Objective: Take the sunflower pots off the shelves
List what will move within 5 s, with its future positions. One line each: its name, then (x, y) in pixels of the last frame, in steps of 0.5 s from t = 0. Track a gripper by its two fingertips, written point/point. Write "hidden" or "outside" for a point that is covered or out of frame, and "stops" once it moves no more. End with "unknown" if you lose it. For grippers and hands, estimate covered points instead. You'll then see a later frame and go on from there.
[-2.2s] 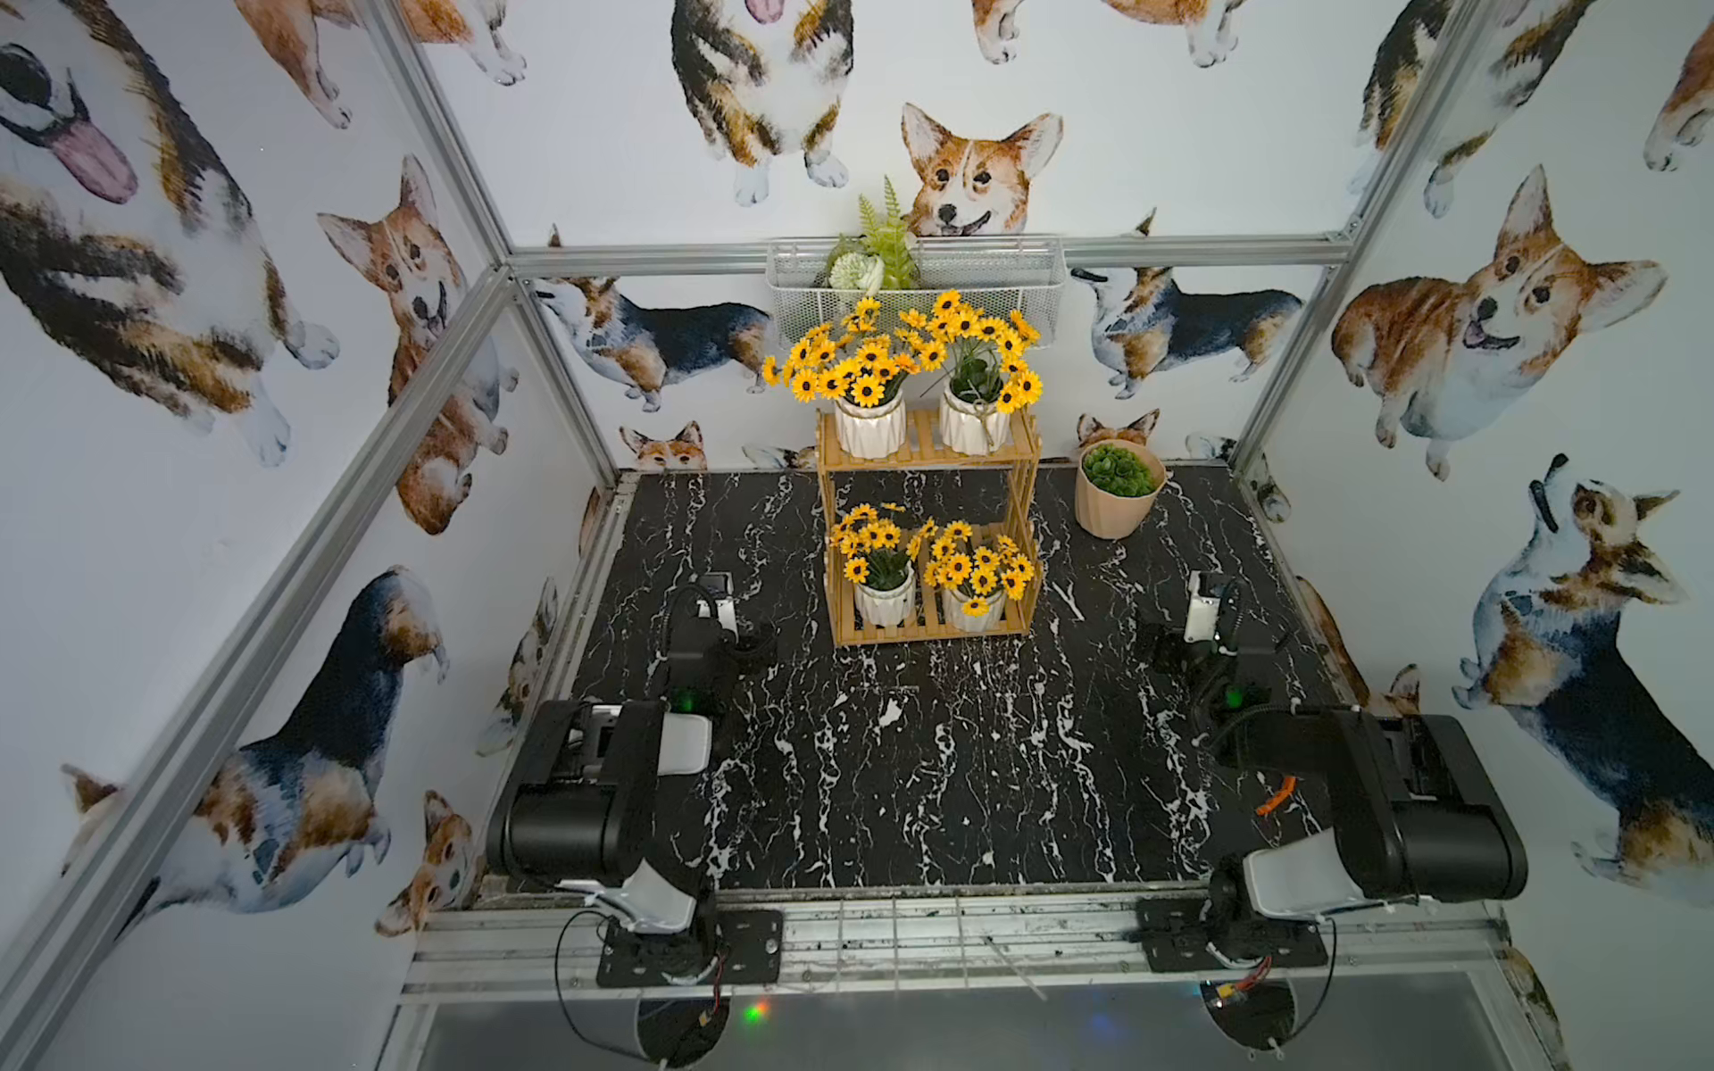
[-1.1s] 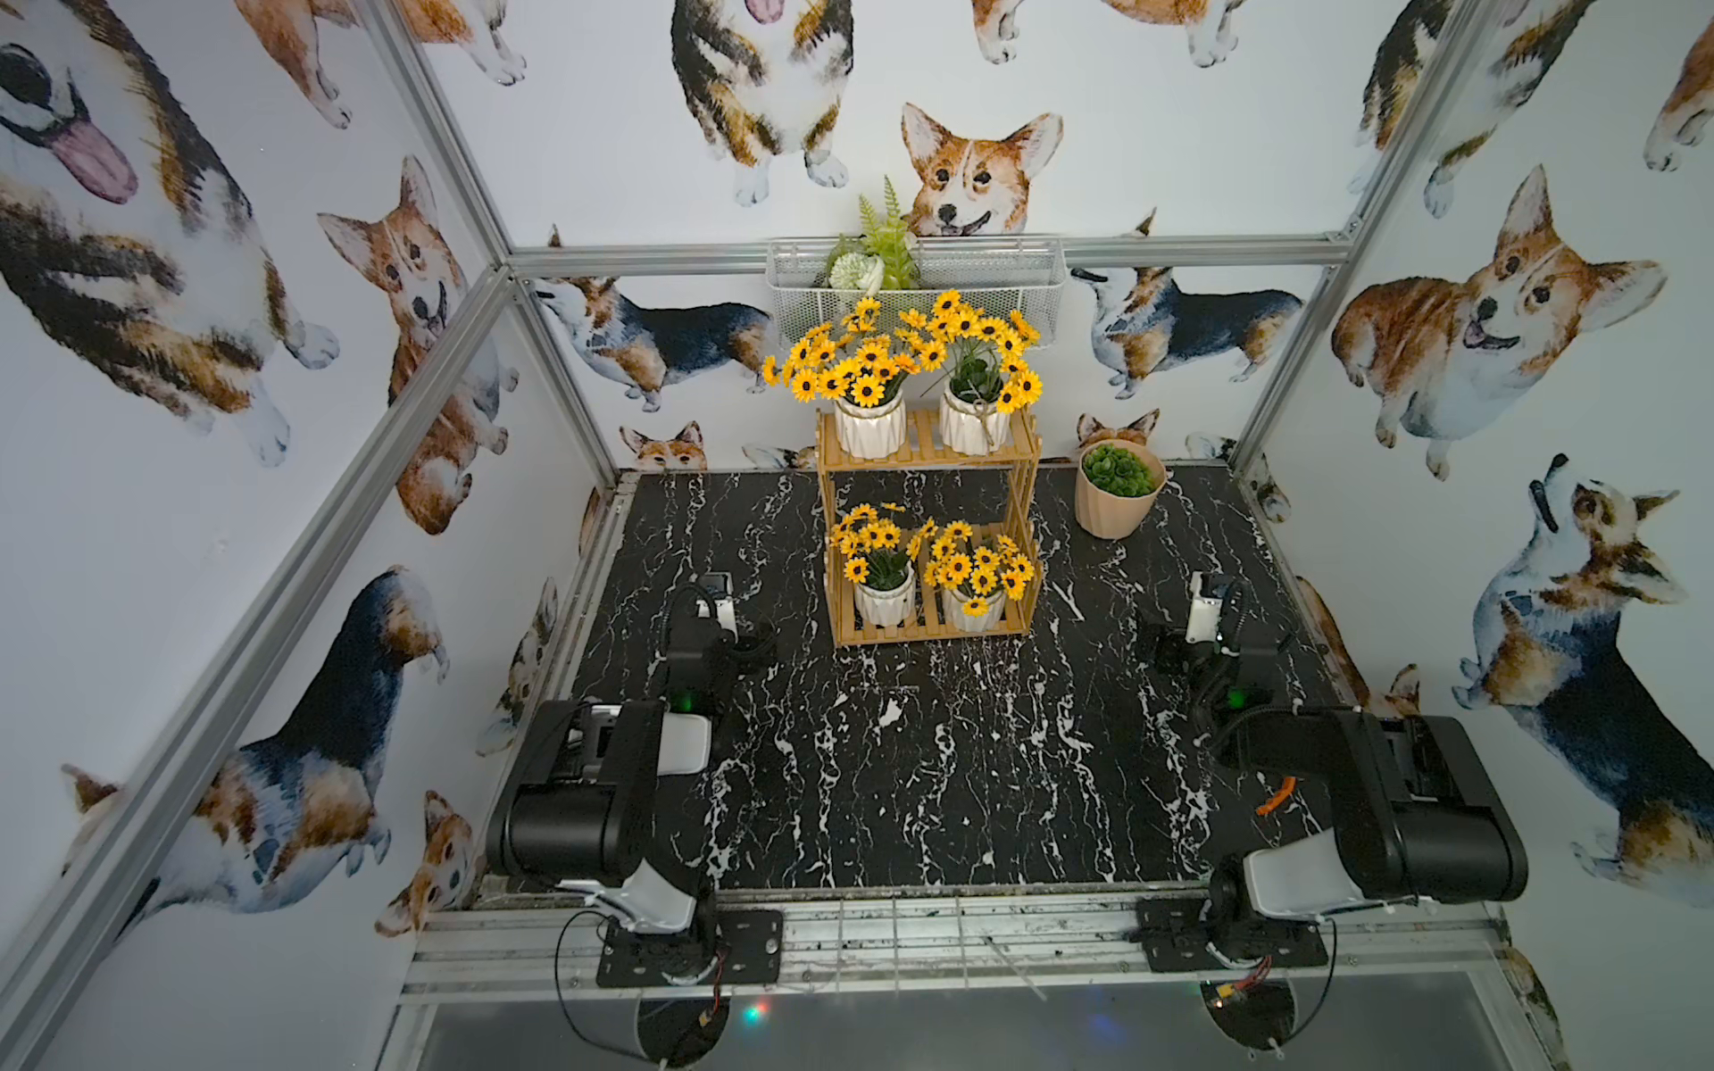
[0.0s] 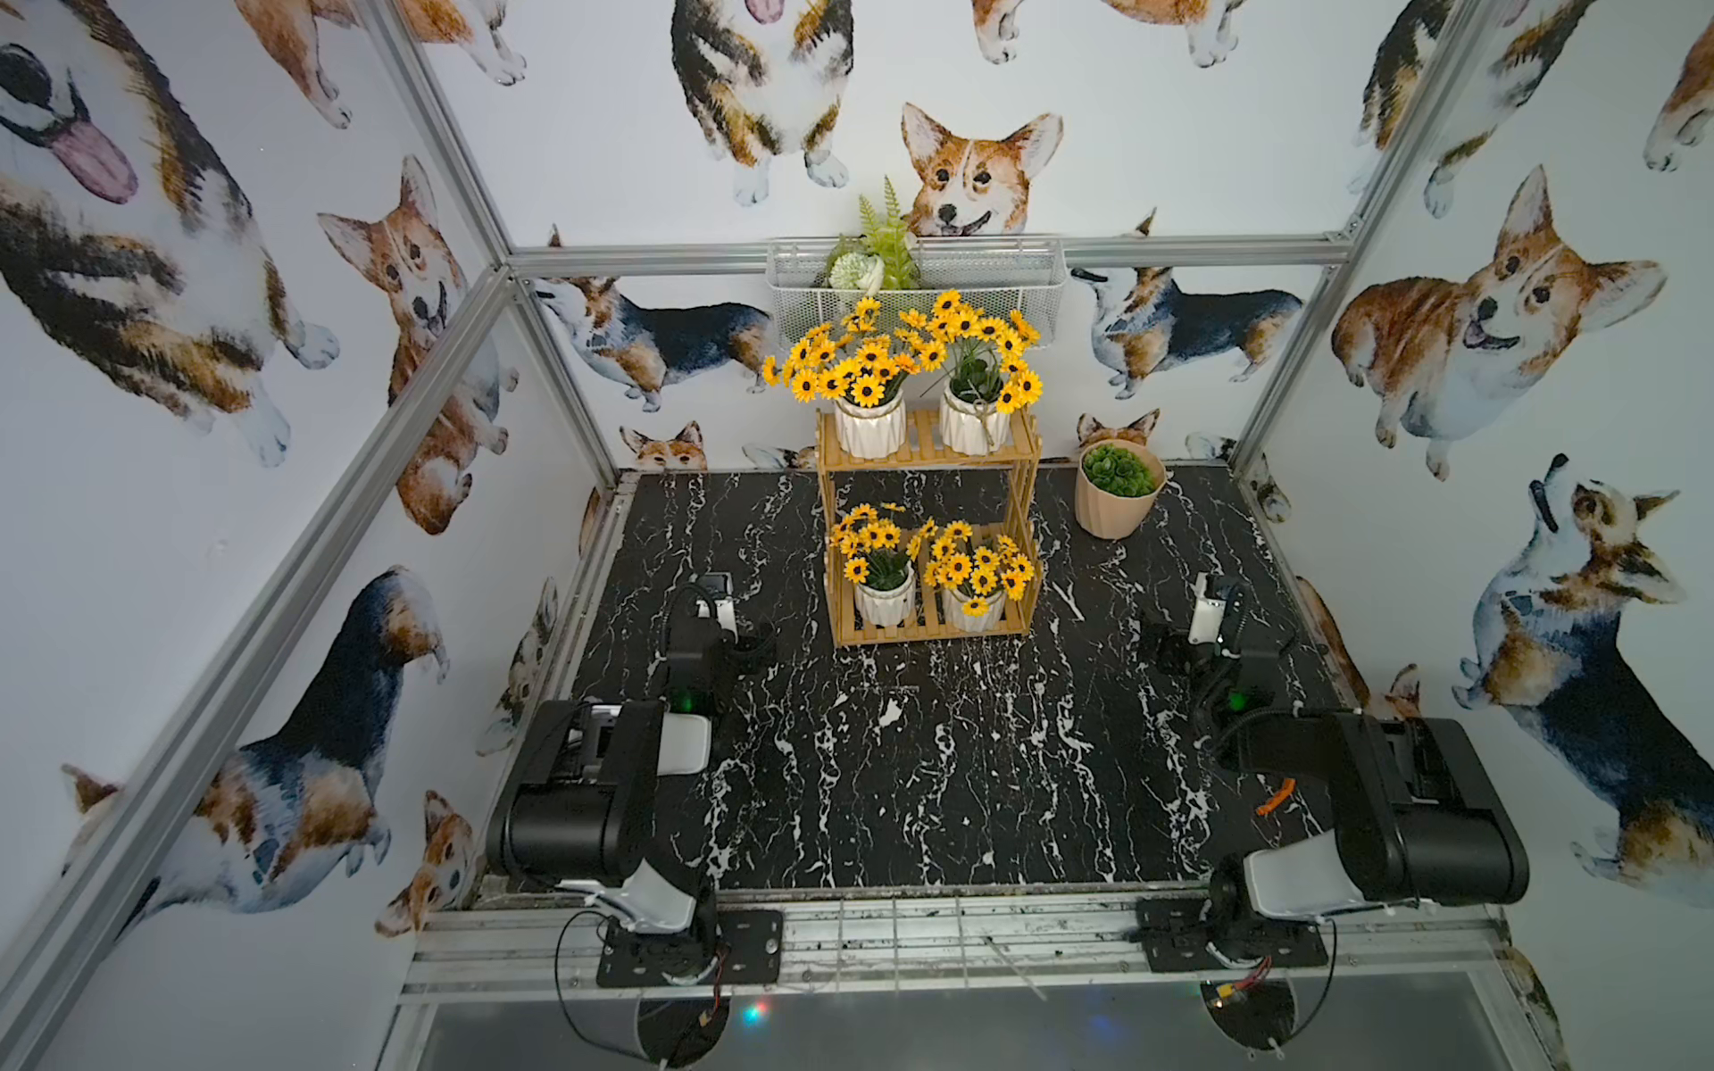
left gripper: (758, 624)/(769, 629) (758, 621)/(769, 627) (741, 558)/(752, 564) (740, 521)/(754, 529) (774, 557)/(787, 570) (817, 588)/(830, 606) (836, 584)/(851, 607) (838, 577)/(850, 594) (834, 580)/(844, 592) (830, 587)/(838, 595) (826, 609)/(834, 617)
right gripper: (1144, 627)/(1154, 621) (1141, 627)/(1152, 621) (1138, 561)/(1152, 552) (1121, 520)/(1135, 507) (1114, 544)/(1128, 531) (1107, 553)/(1121, 539) stops

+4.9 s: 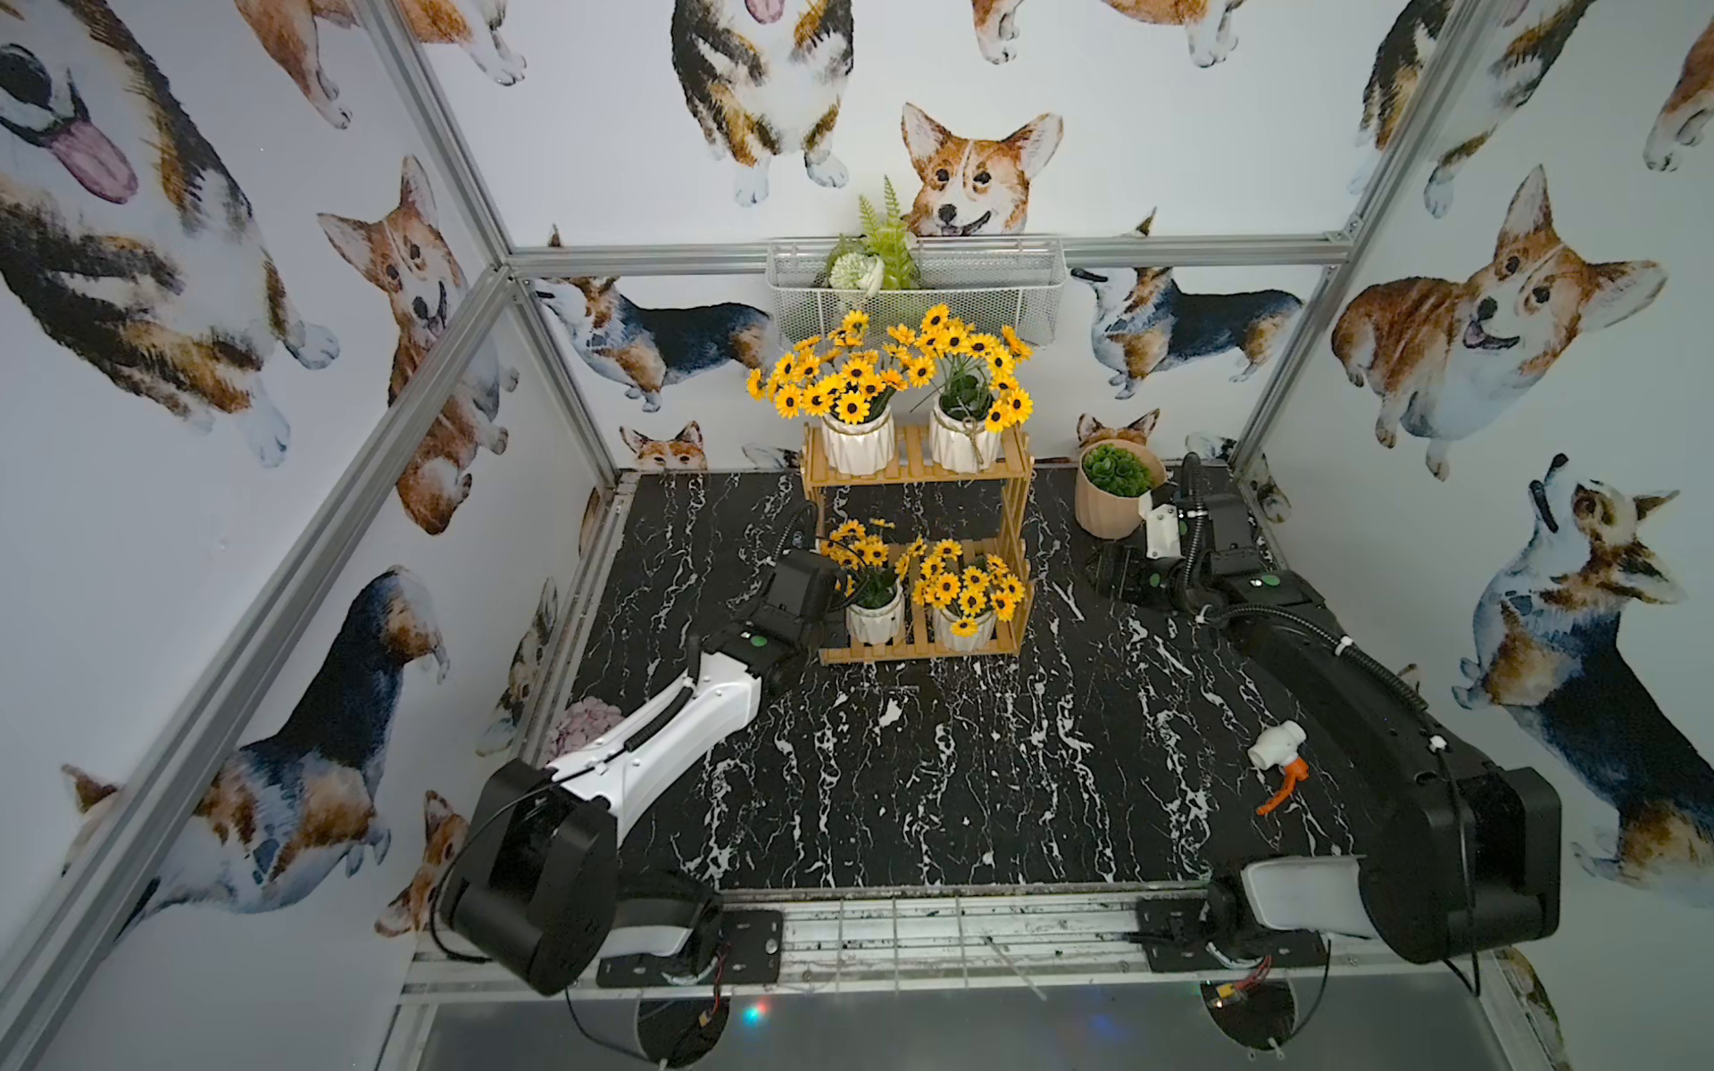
left gripper: (828, 605)/(836, 613) (814, 632)/(822, 640) (819, 624)/(835, 639) (817, 597)/(838, 622) (756, 535)/(776, 573) (699, 487)/(727, 535) (700, 465)/(725, 518) (712, 456)/(733, 509) stops
right gripper: (1101, 562)/(1114, 549) (1101, 565)/(1114, 552) (1097, 565)/(1109, 546) (1081, 560)/(1090, 533) (1042, 520)/(1053, 476) (1011, 486)/(1029, 433) (988, 476)/(1008, 423) (971, 469)/(992, 415) (961, 465)/(979, 412) (949, 464)/(965, 414) (937, 466)/(953, 418)

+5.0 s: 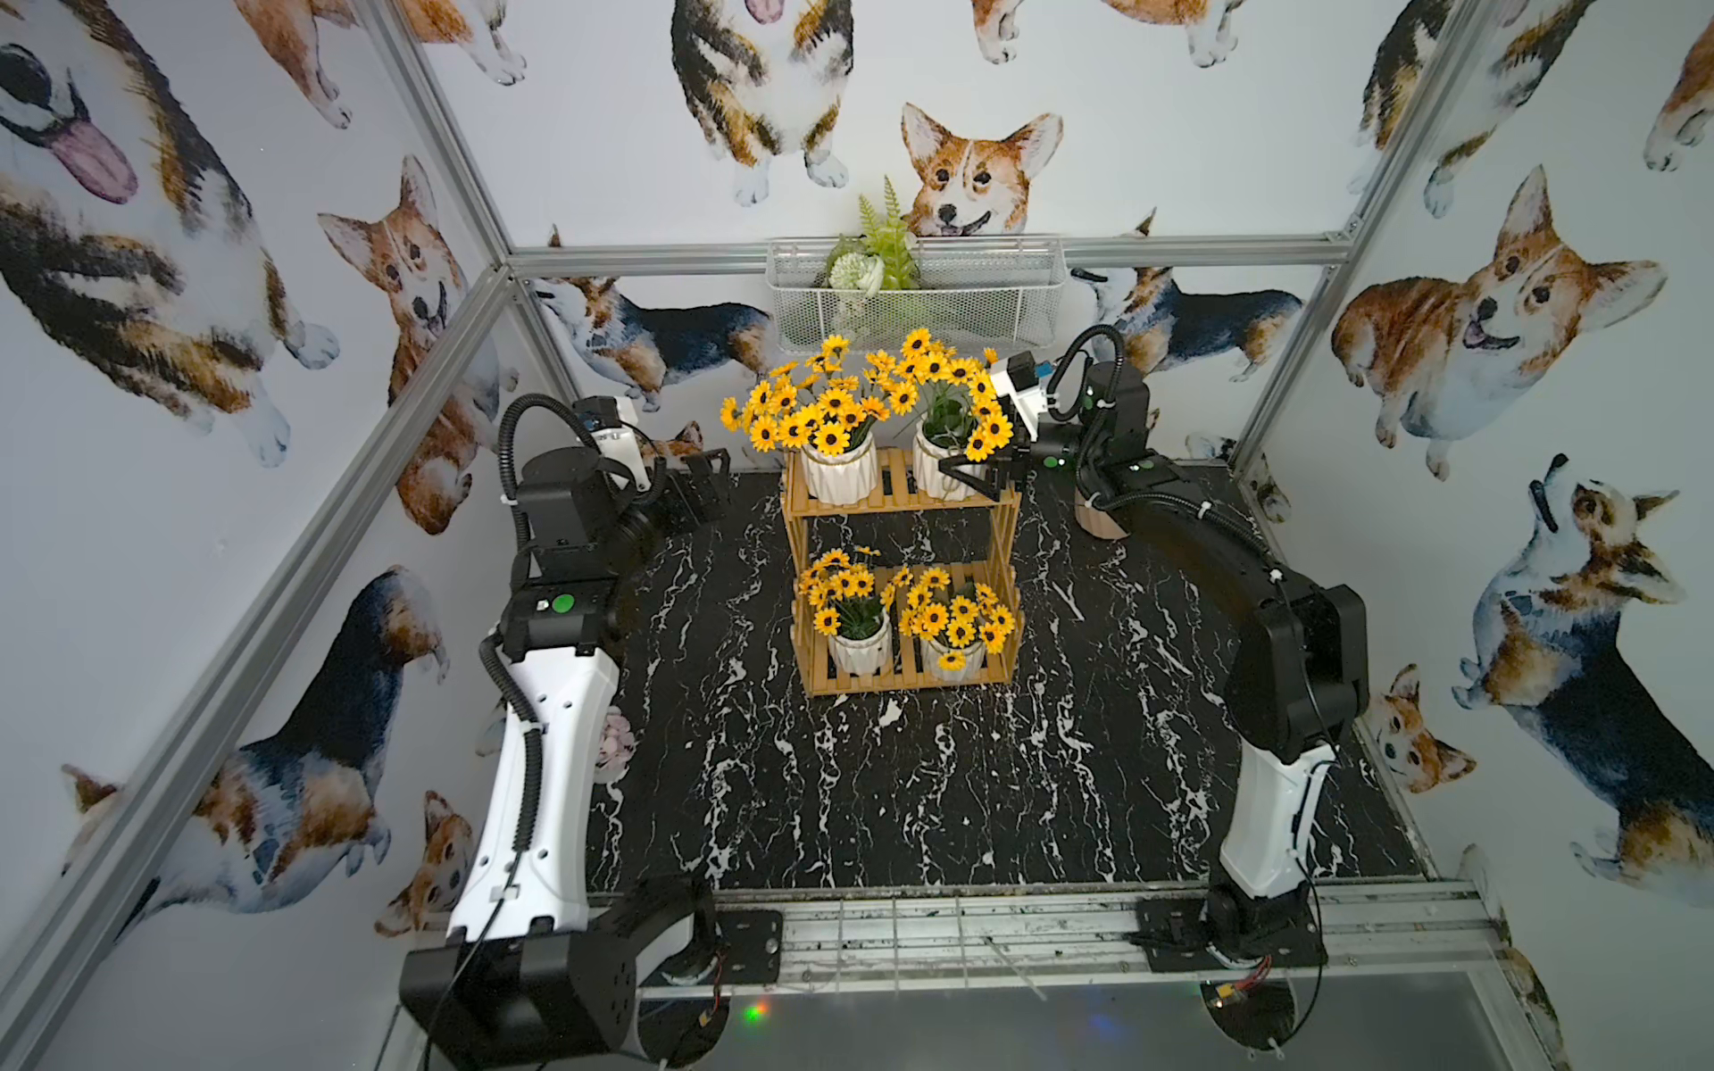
white pot of sunflowers: (948, 423) (945, 423) (947, 424) (951, 425) (958, 424) (971, 435) (949, 504) (922, 583) (895, 658) (862, 684) (829, 710)
left gripper: (718, 450)/(739, 503) (718, 453)/(739, 506) (718, 455)/(739, 509) (717, 454)/(739, 508) (715, 451)/(737, 507) (715, 452)/(737, 509) (713, 464)/(734, 519) (710, 477)/(731, 532) (707, 490)/(728, 544) stops
right gripper: (937, 466)/(953, 418) (932, 466)/(948, 426) (933, 467)/(949, 429) (935, 467)/(951, 430) (941, 469)/(960, 431) (952, 483)/(971, 445) (938, 556)/(954, 517) (920, 638)/(933, 597) (901, 716)/(911, 674) (875, 740)/(884, 697) (849, 764)/(857, 721)

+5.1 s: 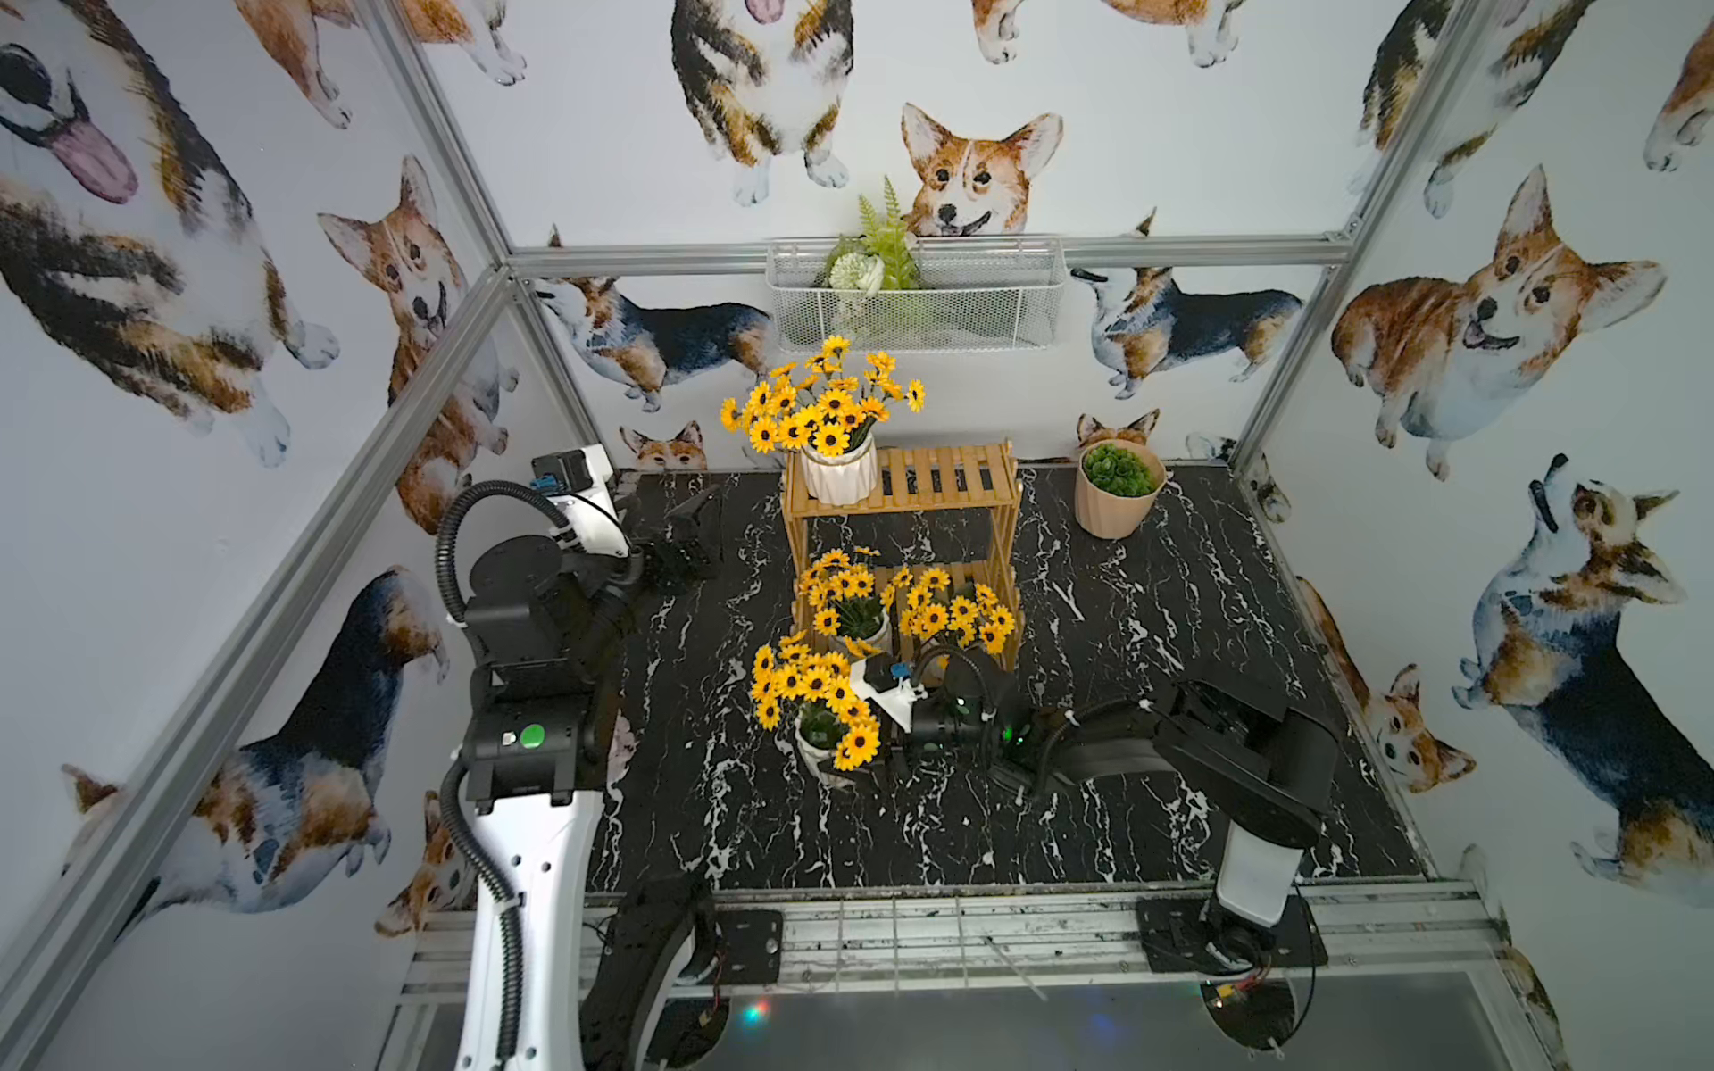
white pot of sunflowers: (822, 715) (801, 727) (782, 739) (778, 746) (780, 750) stops
left gripper: (707, 495)/(728, 552) (711, 495)/(732, 552) (715, 495)/(736, 552) (718, 497)/(740, 553) (720, 499)/(741, 555) (720, 502)/(742, 558) (720, 503)/(742, 560) (720, 504)/(742, 561) (725, 507)/(745, 562) (738, 511)/(757, 561) (764, 497)/(772, 545)
right gripper: (844, 768)/(852, 726) (820, 781)/(828, 738) (798, 793)/(806, 750) (792, 800)/(800, 755) (796, 804)/(804, 755) (799, 808)/(806, 754) (804, 811)/(809, 751) (817, 807)/(820, 746) (843, 789)/(843, 728) (884, 750)/(885, 691) (957, 659)/(956, 610)

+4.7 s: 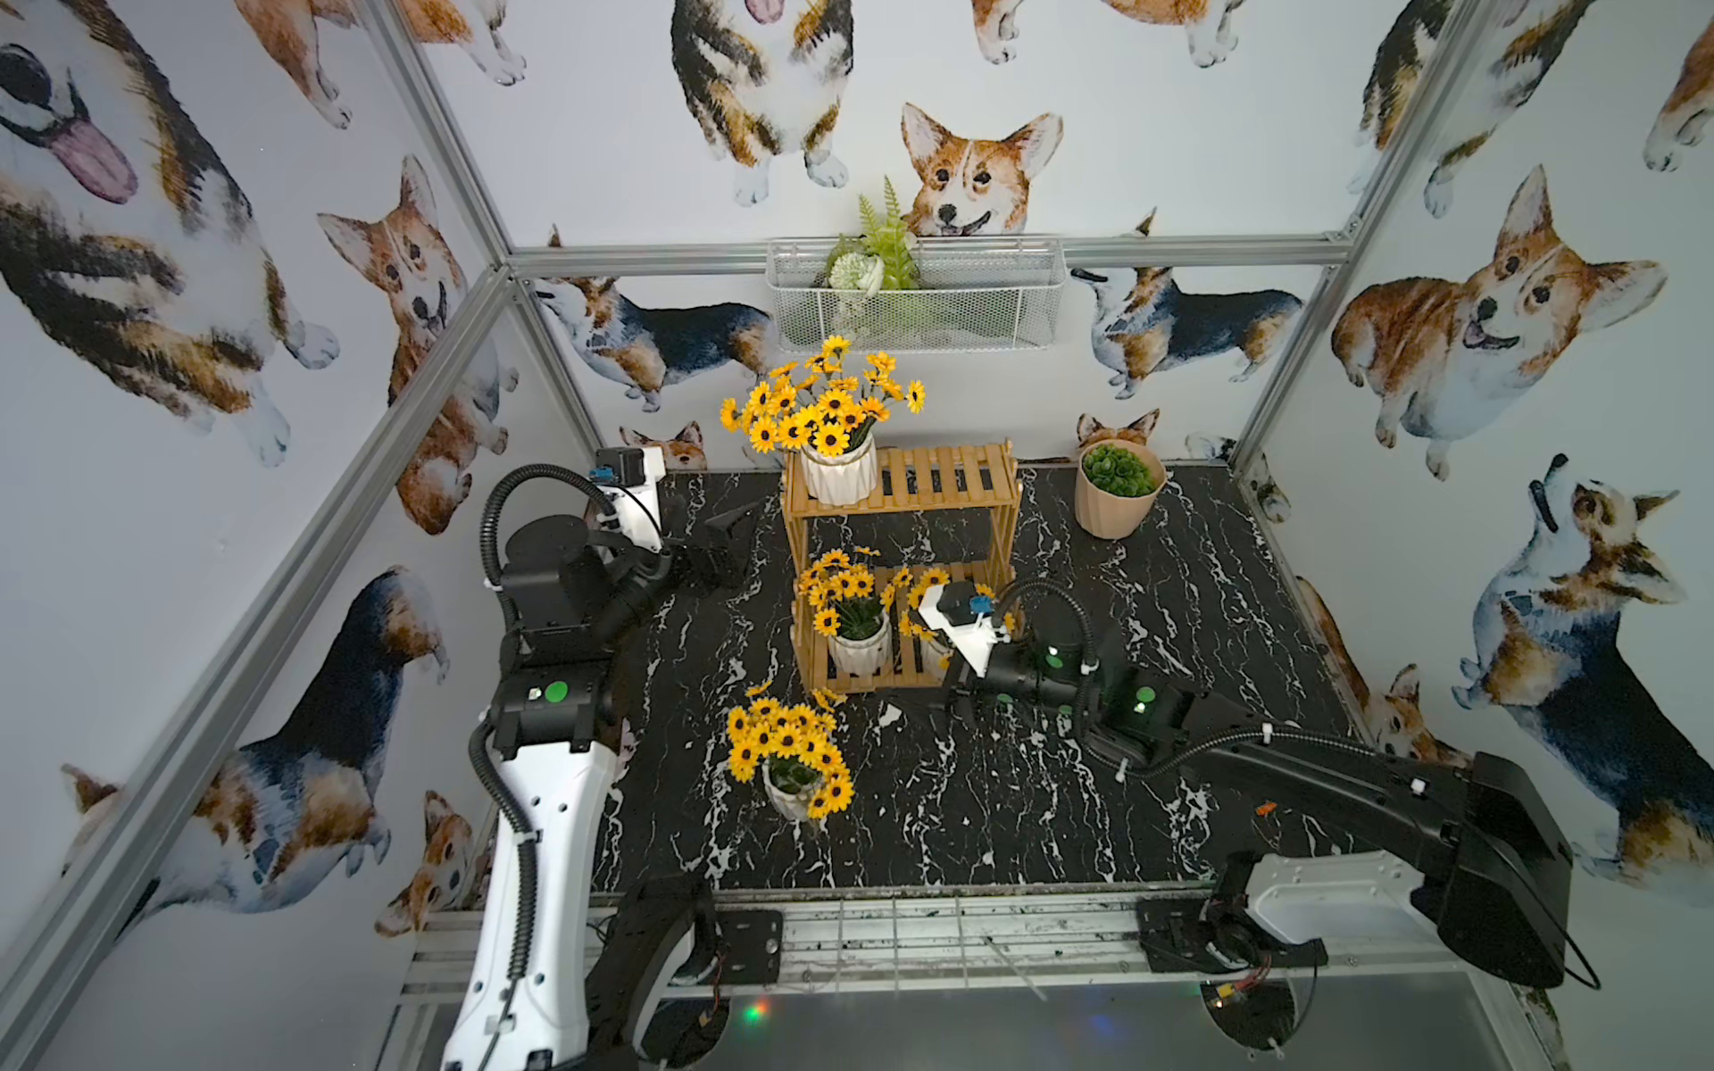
left gripper: (747, 506)/(763, 557) (772, 493)/(777, 539) (779, 475)/(796, 497) (794, 461)/(818, 485) (811, 450)/(836, 479) (822, 444)/(846, 474) (828, 439)/(852, 471) (831, 439)/(855, 471) (834, 437)/(859, 469) (841, 436)/(865, 468) (847, 432)/(872, 464)
right gripper: (910, 710)/(916, 653) (980, 634)/(976, 589) (1015, 584)/(1012, 550) (1016, 571)/(1011, 541) stops

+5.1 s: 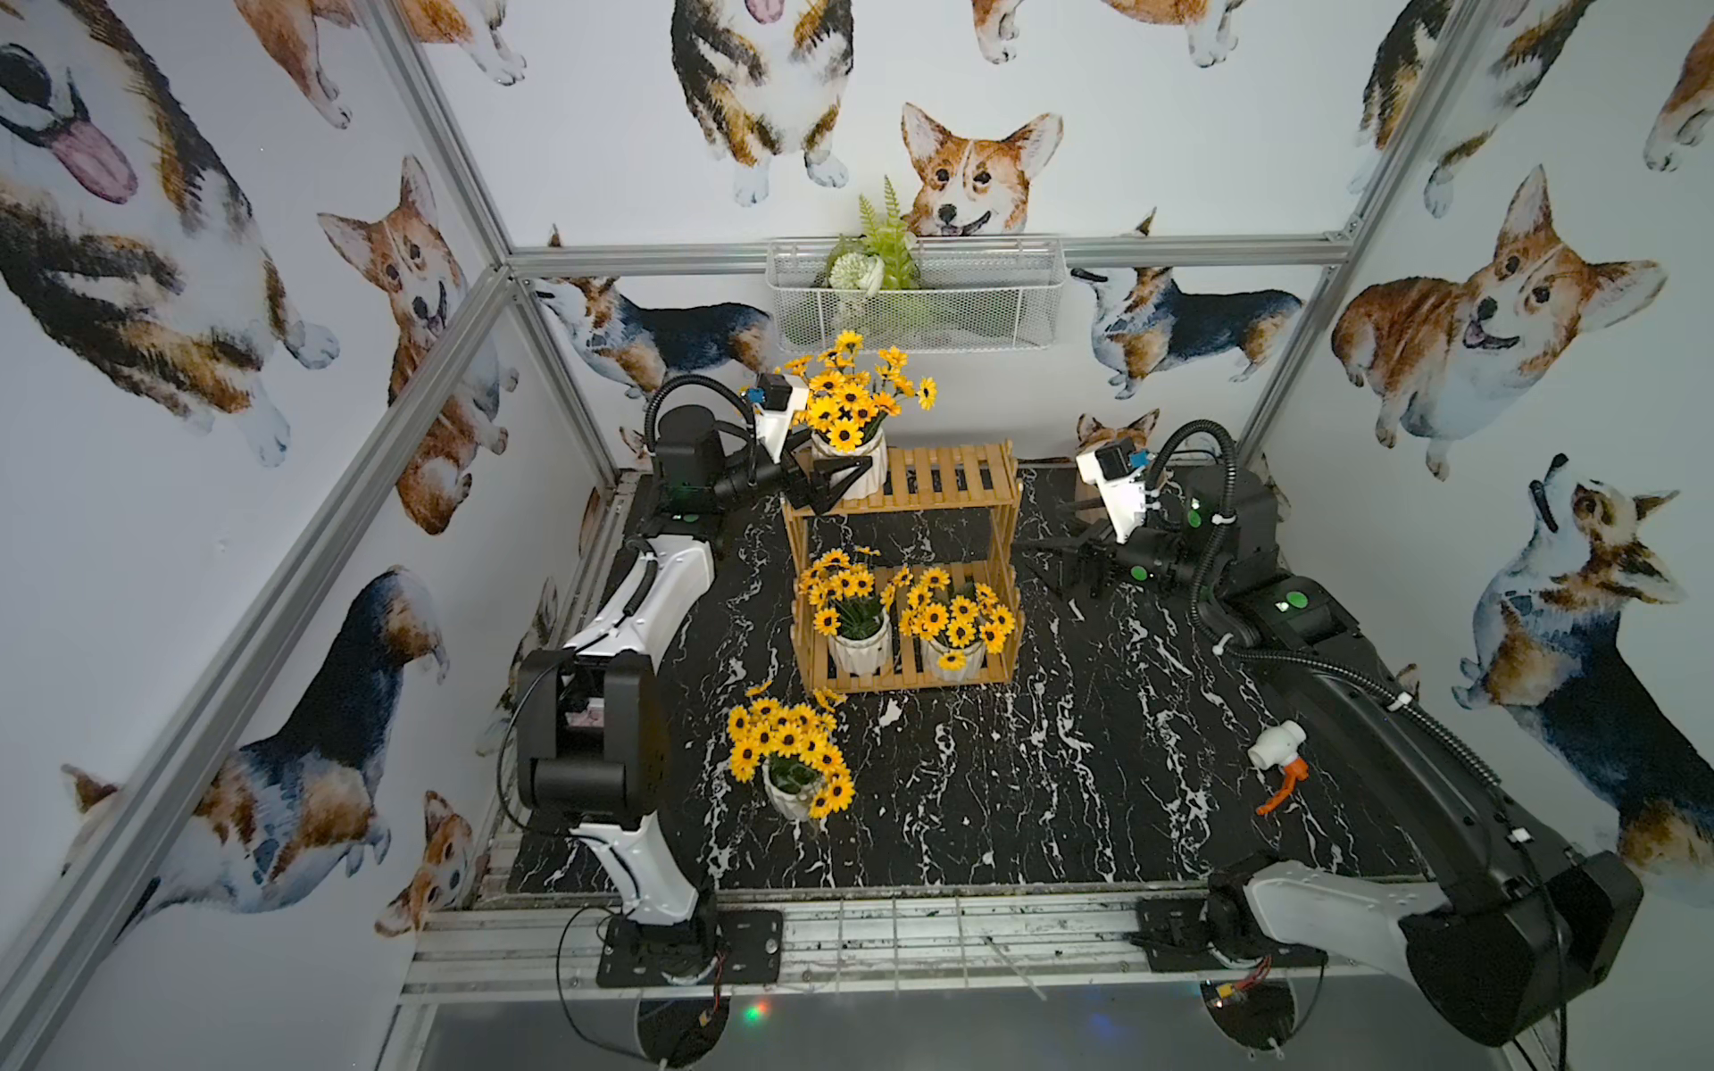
white pot of sunflowers: (846, 420) (850, 420) (851, 420) (852, 420) (852, 420) (852, 420) (852, 418) (854, 415) (874, 446) (903, 496) (927, 541)
left gripper: (849, 431)/(873, 463) (856, 428)/(882, 461) (859, 428)/(886, 461) (860, 428)/(886, 461) (860, 428)/(886, 461) (860, 428)/(886, 460) (860, 428)/(886, 458) (862, 428)/(889, 458) (884, 465)/(910, 497) (913, 515)/(940, 547) (935, 562)/(961, 594)
right gripper: (1023, 573)/(1018, 544) (1023, 576)/(1018, 547) (1023, 578)/(1018, 549) (1023, 578)/(1018, 549) (1023, 578)/(1018, 549) (1023, 579)/(1018, 549) (1023, 581)/(1018, 551) (1030, 583)/(1025, 554) (1050, 584)/(1047, 550) (1075, 582)/(1072, 544) (1093, 584)/(1087, 546)

